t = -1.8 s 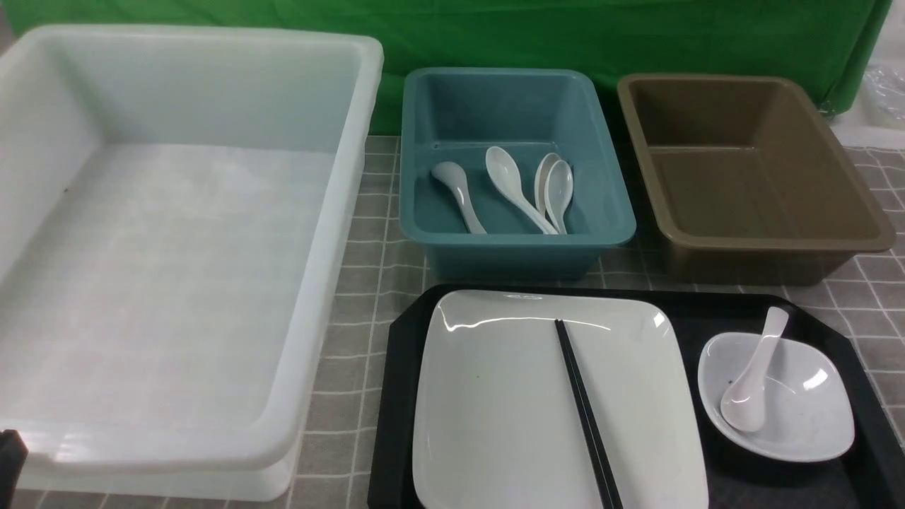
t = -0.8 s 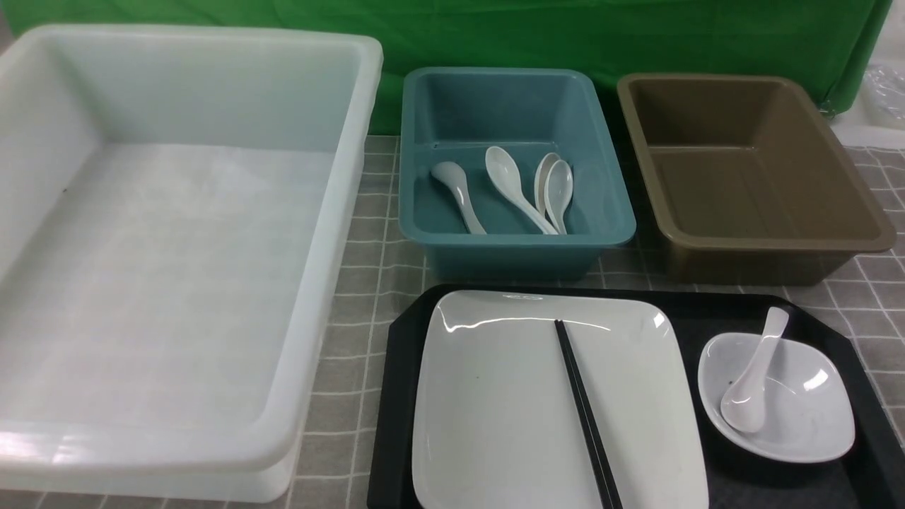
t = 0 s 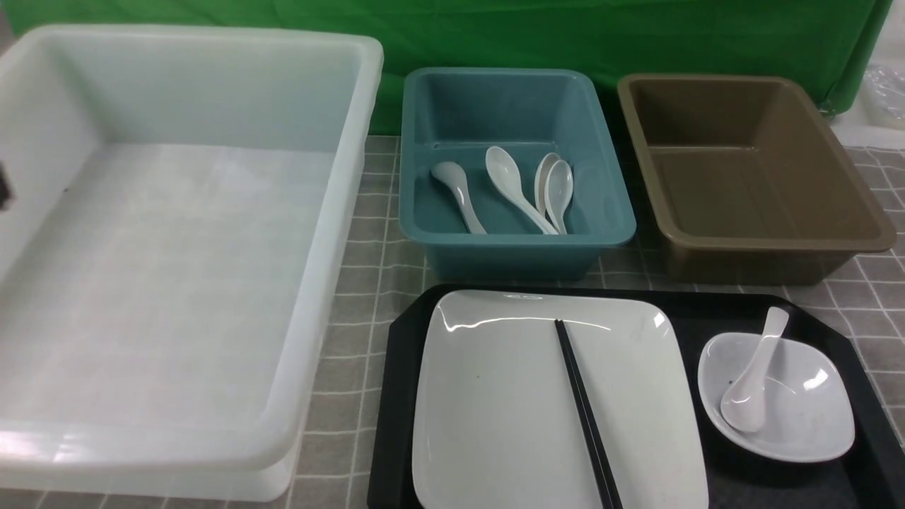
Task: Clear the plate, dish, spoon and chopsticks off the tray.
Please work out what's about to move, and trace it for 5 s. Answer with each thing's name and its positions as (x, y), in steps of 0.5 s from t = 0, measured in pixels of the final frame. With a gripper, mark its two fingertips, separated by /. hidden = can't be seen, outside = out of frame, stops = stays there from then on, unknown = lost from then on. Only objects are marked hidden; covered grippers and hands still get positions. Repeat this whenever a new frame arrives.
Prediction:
white ceramic spoon: (752, 375) (752, 375) (752, 375) (754, 375) (752, 373) (751, 316) (641, 109) (499, 184) hidden hidden hidden
pair of black chopsticks: (588, 417) (588, 417) (588, 417) (588, 417) (588, 417) (588, 417) (588, 417) (588, 417) (588, 417) (597, 415) (607, 412)
robot's left gripper: (10, 183)/(14, 183) (307, 274)/(310, 275) (436, 349)/(439, 350) (448, 323)/(451, 324) (450, 321)/(453, 322) (445, 309)/(447, 310) (410, 248)/(412, 249) (430, 294)/(433, 294) (600, 419)/(604, 420) (580, 430)/(633, 449) (583, 462)/(604, 469)
robot's right gripper: outside (862, 275)/(865, 275) (778, 314)/(803, 320) (738, 305)/(774, 313) (733, 319)/(761, 325) (762, 280)/(781, 283) (622, 48)/(640, 49) (538, 103)/(571, 106) (803, 11)/(810, 10) outside outside

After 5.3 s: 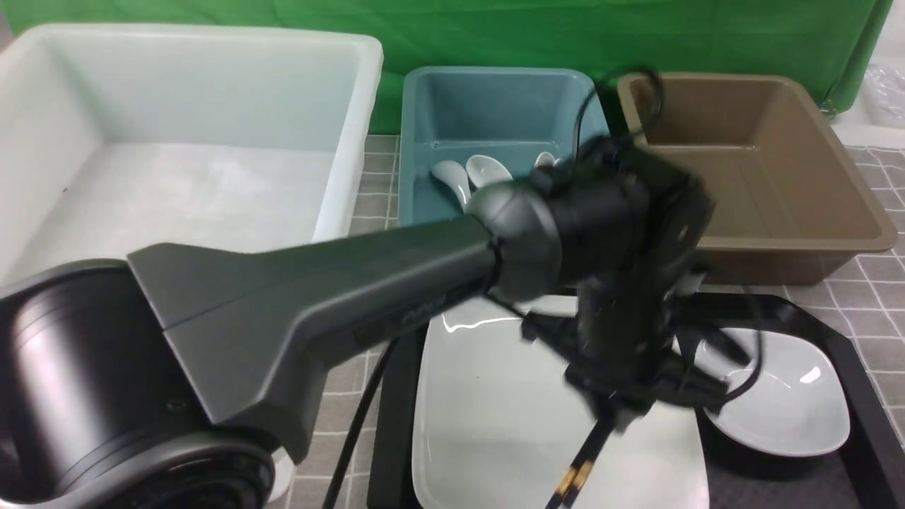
pair of black chopsticks: (614, 410) (770, 179) (780, 85) (741, 96) hidden hidden (699, 192) stops
small white dish: (772, 392) (772, 392) (772, 392) (772, 392) (772, 392) (772, 392) (772, 392) (773, 396) (732, 397) (530, 380) (329, 363)
robot's left gripper: (616, 424)/(628, 429) (835, 83)/(850, 87) (776, 64)/(788, 66) (727, 121)/(755, 126) (673, 170)/(683, 173) (729, 339)/(737, 345) (716, 334)/(767, 368) (723, 361)/(747, 375) (741, 323)/(745, 325) (521, 42)/(526, 43) (158, 145)/(162, 145)

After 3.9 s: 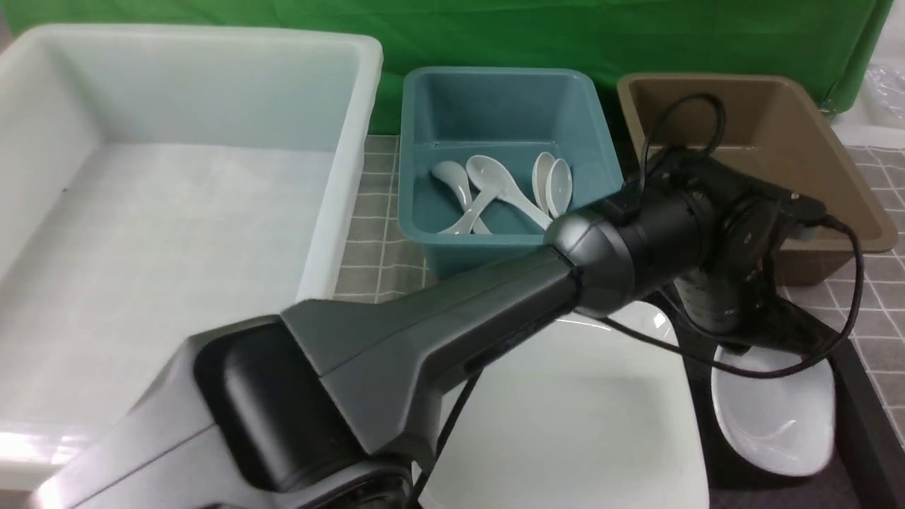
small white dish: (772, 400) (571, 383) (369, 367) (206, 353) (197, 350) stops
large white square plate: (559, 404) (559, 404) (559, 404) (559, 404) (559, 404) (559, 404) (558, 404) (555, 403) (576, 378) (566, 187) (326, 73)
robot's left gripper: (742, 343)/(750, 347) (620, 100)/(625, 101) (181, 98)/(185, 98) (166, 310)/(171, 310) (100, 232)/(157, 233) (358, 224)/(358, 224) (430, 278)/(430, 278) (425, 281)/(425, 281) (368, 260)/(368, 260) (208, 156)/(209, 156) outside
robot's right gripper: outside outside outside outside (865, 143)/(899, 141) (769, 325)/(797, 323) (694, 432)/(750, 442) (671, 448)/(696, 456) (716, 366)/(721, 368) (795, 118)/(800, 120) outside

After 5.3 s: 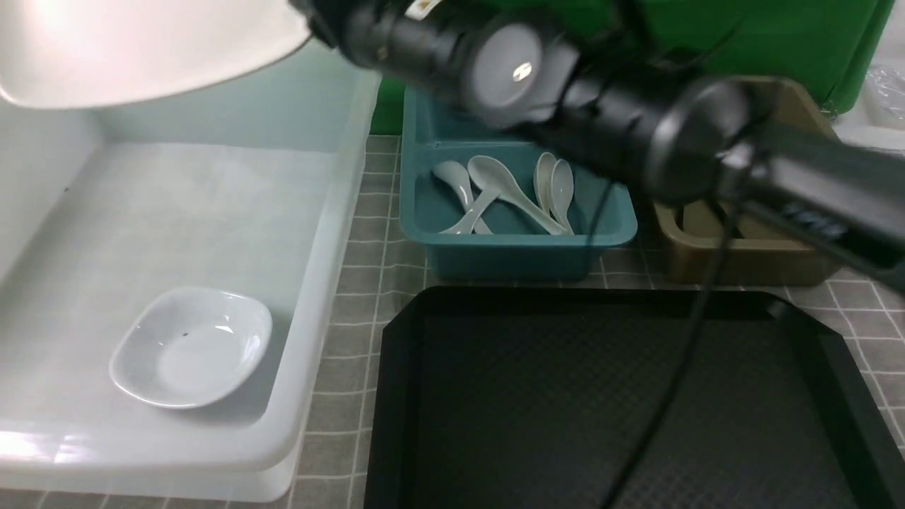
small white dish: (191, 348) (191, 348) (193, 353) (199, 368) (205, 382) (202, 386) (197, 388) stops
large white square plate: (149, 21) (167, 86) (181, 142) (187, 185) (193, 229) (194, 238) (194, 238) (196, 228) (201, 209) stops
robot's left gripper: outside outside outside outside outside (27, 195)/(27, 195) (123, 316)/(123, 316) (146, 346)/(146, 346) (177, 227)/(177, 227) outside outside
robot's right gripper: outside (298, 58)/(303, 62) (296, 69)/(309, 78) (295, 63)/(313, 76) (298, 36)/(319, 51) outside (735, 16)/(738, 15) outside outside outside outside

